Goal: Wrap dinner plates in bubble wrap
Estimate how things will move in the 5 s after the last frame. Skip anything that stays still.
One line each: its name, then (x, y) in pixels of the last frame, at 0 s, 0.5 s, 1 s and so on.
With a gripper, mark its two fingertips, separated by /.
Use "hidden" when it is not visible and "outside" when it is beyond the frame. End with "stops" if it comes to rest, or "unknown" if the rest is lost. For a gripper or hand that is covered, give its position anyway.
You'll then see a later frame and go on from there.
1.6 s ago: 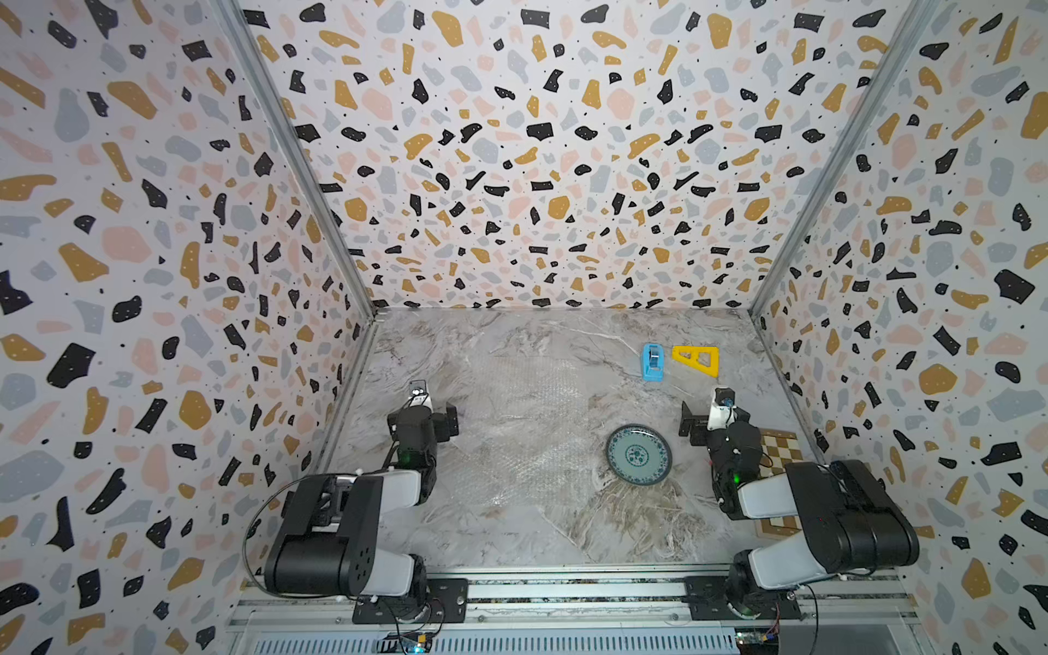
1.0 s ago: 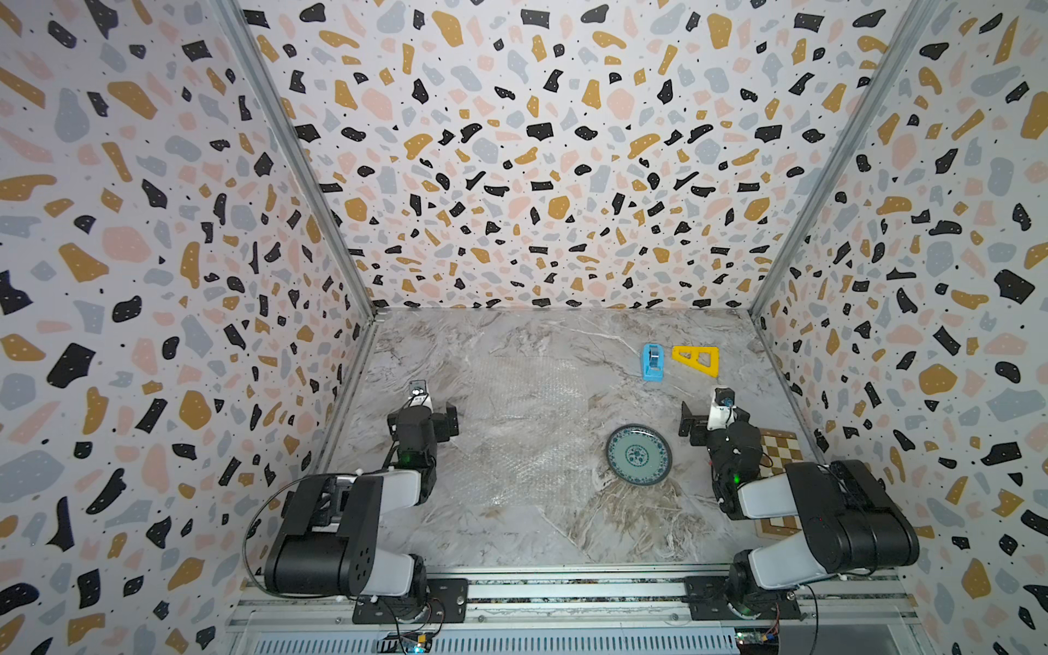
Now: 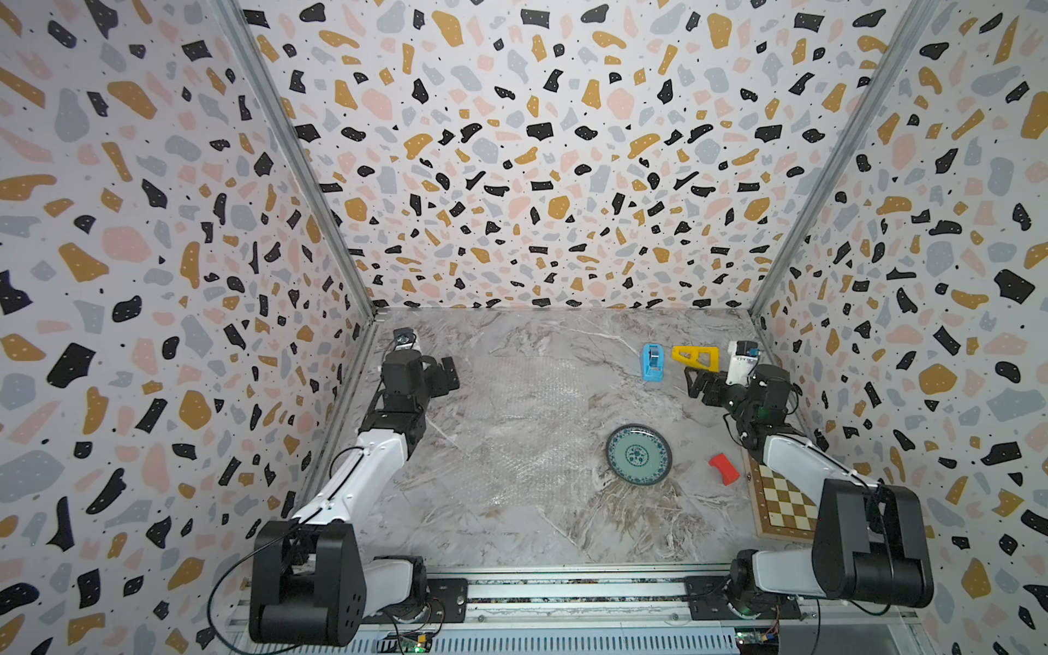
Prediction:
blue-green patterned plate: (639, 454) (636, 454) (633, 454) (618, 443) (581, 422) (533, 422) (525, 426) stops
left gripper: (457, 385)/(450, 360) (464, 403)/(455, 378) (471, 420)/(460, 396) (473, 433)/(462, 409) (472, 450)/(460, 428) (467, 473)/(454, 451) (466, 483)/(454, 463) (464, 480)/(456, 466) (462, 478)/(458, 470) (495, 427)/(493, 421) (506, 422)/(503, 418)
right gripper: (689, 393)/(688, 370) (676, 422)/(675, 406) (663, 452)/(663, 441) (646, 450)/(646, 443) (611, 422)/(611, 416) (561, 417)/(561, 410) (552, 421)/(552, 414) (555, 420)/(554, 412) (558, 419)/(555, 411) (557, 437)/(553, 431) (529, 439)/(522, 429)

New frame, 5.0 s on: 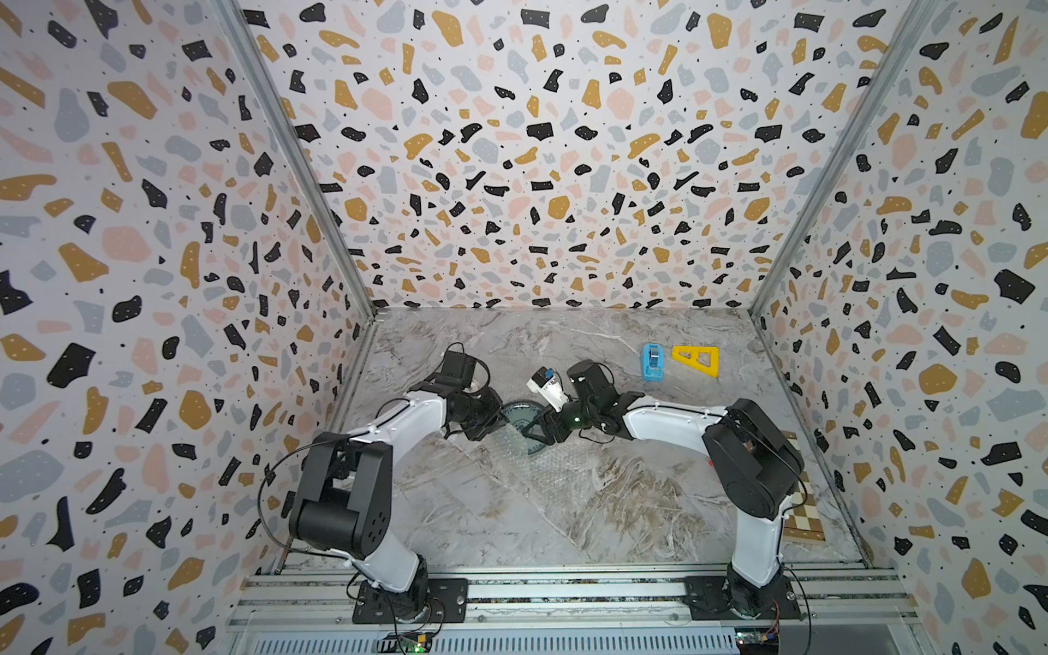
left gripper: (506, 422)/(503, 418) (509, 412)/(506, 407) (512, 404)/(508, 399) (497, 421)/(494, 415) (465, 477)/(462, 470) (473, 463)/(472, 453) (503, 419)/(499, 413) (515, 415)/(513, 408) (525, 413)/(525, 404) (516, 415)/(518, 404) (510, 413)/(508, 406)
right gripper: (529, 439)/(522, 429) (532, 429)/(527, 421) (535, 421)/(530, 414) (525, 446)/(517, 434) (537, 452)/(529, 442) (541, 448)/(534, 439) (553, 442)/(549, 436) (543, 434)/(539, 427) (537, 427)/(533, 420) (544, 427)/(539, 419) (548, 429)/(543, 421)

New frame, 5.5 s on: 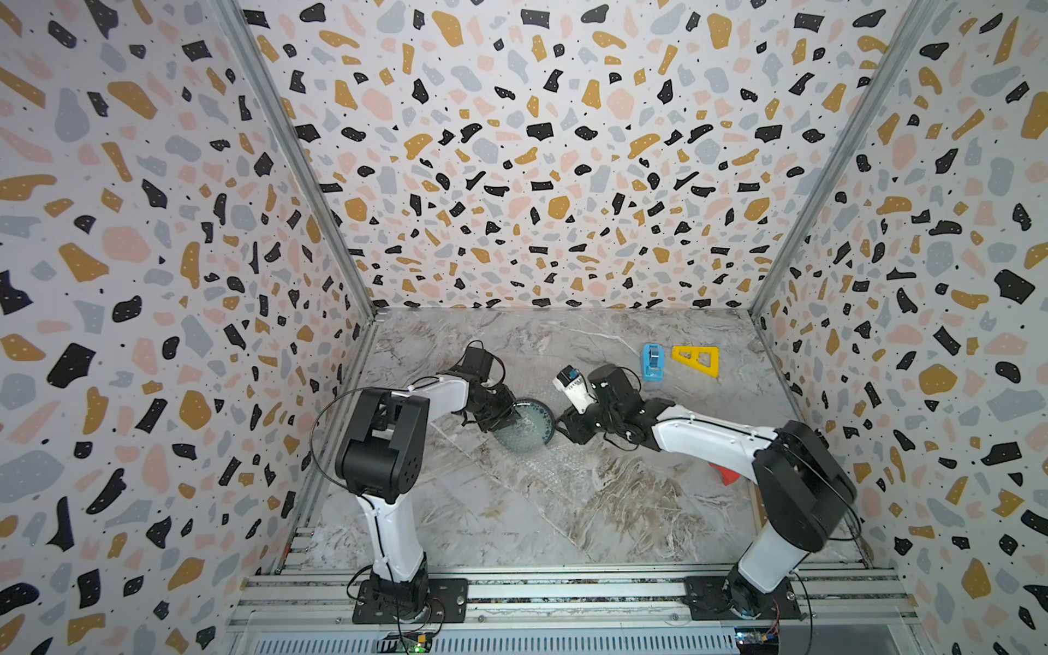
clear bubble wrap sheet: (537, 421) (537, 421) (535, 416) (531, 408) (528, 403) stops
left gripper: (519, 418)/(518, 411) (520, 418)/(519, 411) (522, 418)/(520, 411) (522, 417)/(521, 410) (516, 415)/(516, 407) (506, 413)/(509, 404) (510, 411)/(513, 403) (514, 432)/(518, 427) (507, 427)/(512, 420) (473, 400)/(485, 382) (450, 376)/(464, 358)
right gripper: (560, 432)/(555, 424) (571, 495)/(565, 487) (567, 485)/(561, 477) (552, 444)/(547, 436) (539, 423)/(534, 415) (532, 421)/(527, 413) stops

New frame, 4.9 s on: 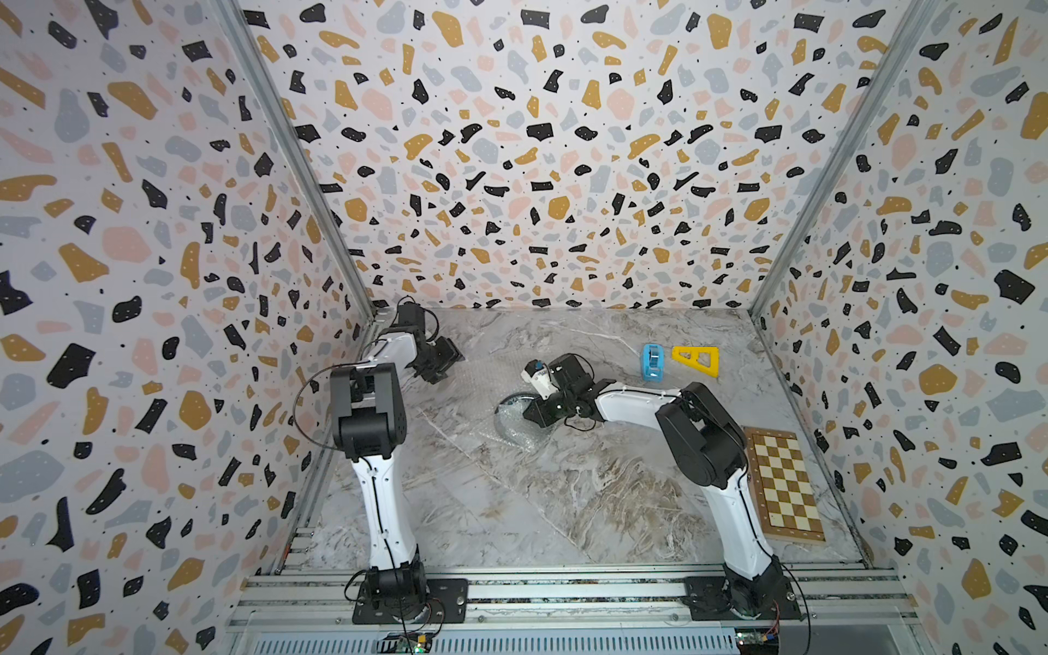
left gripper: (447, 377)/(462, 357) (460, 375)/(475, 360) (471, 375)/(480, 366) (494, 394)/(499, 387) (516, 420)/(521, 413) (526, 429)/(530, 422) (526, 429)/(532, 424) (526, 431)/(534, 422) (508, 418)/(515, 411) (507, 425)/(513, 419) (519, 440)/(524, 434)

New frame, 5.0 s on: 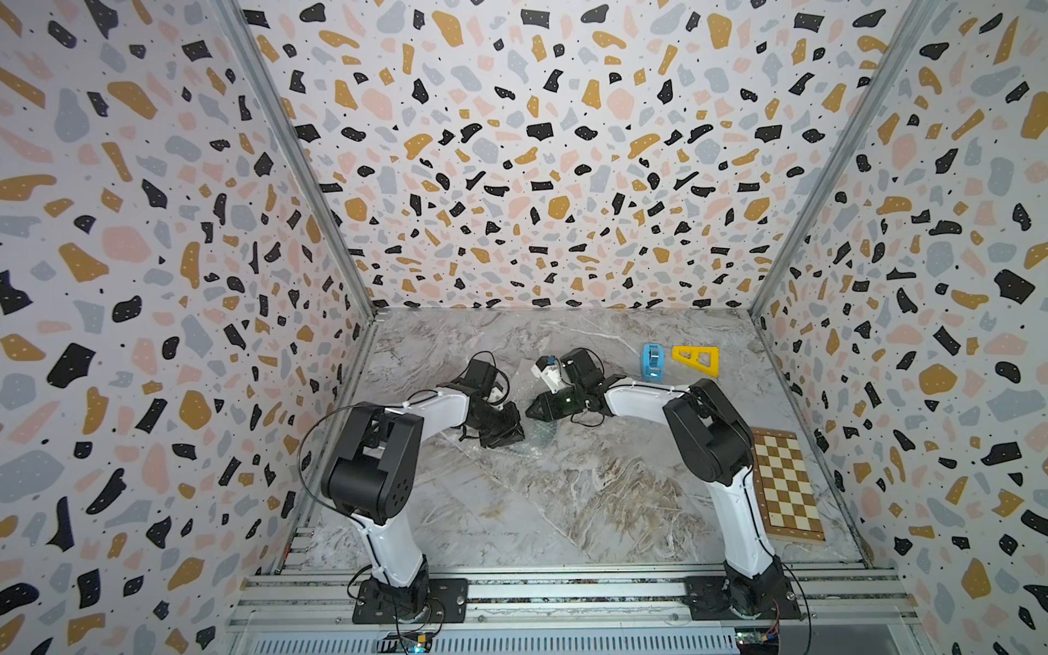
clear bubble wrap sheet: (535, 413) (535, 414) (535, 415) (534, 419) (532, 424) (529, 431) stops
right gripper: (530, 418)/(526, 413) (533, 381)/(525, 372) (530, 381)/(523, 373) (534, 403)/(524, 398) (540, 400)/(534, 393) (532, 419)/(526, 413) (529, 434)/(522, 427) (534, 438)/(526, 426) (535, 432)/(527, 421) (534, 424)/(527, 414) (534, 416)/(527, 408)

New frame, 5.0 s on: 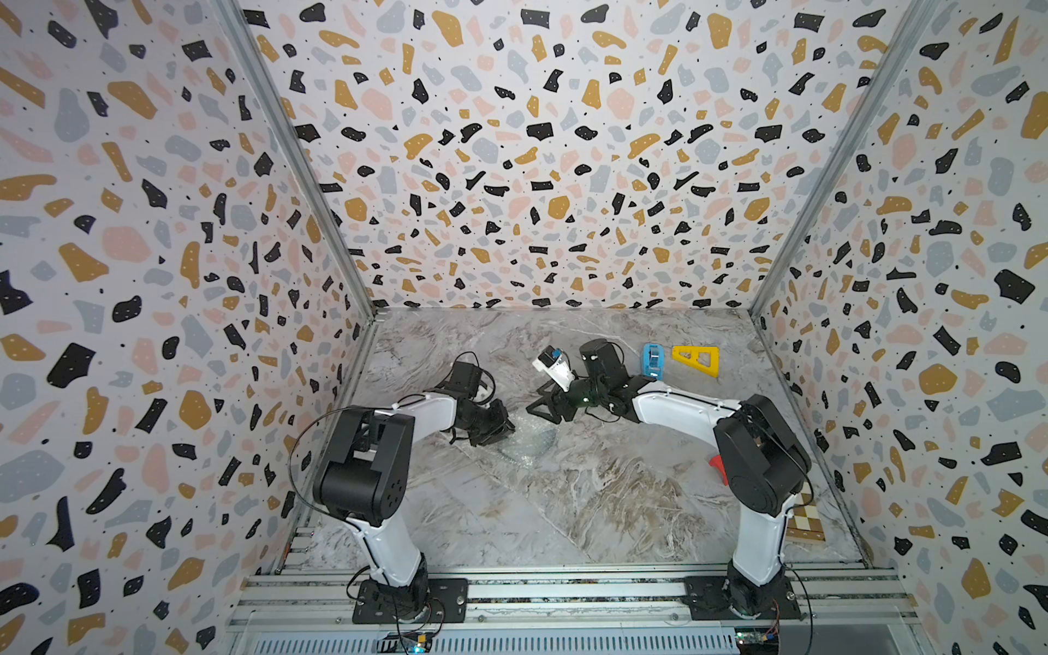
left gripper: (508, 436)/(514, 429) (508, 436)/(514, 429) (505, 436)/(516, 426) (499, 443)/(509, 433) (499, 452)/(506, 446) (501, 451)/(510, 444) (503, 452)/(511, 445) (505, 446)/(513, 439) (509, 418)/(518, 408) (516, 444)/(522, 436) (516, 444)/(524, 437)
right gripper: (534, 416)/(527, 408) (521, 424)/(524, 406) (524, 421)/(524, 415) (527, 419)/(522, 414) (526, 425)/(520, 419) (522, 440)/(516, 433) (524, 445)/(516, 438) (529, 457)/(520, 448) stops

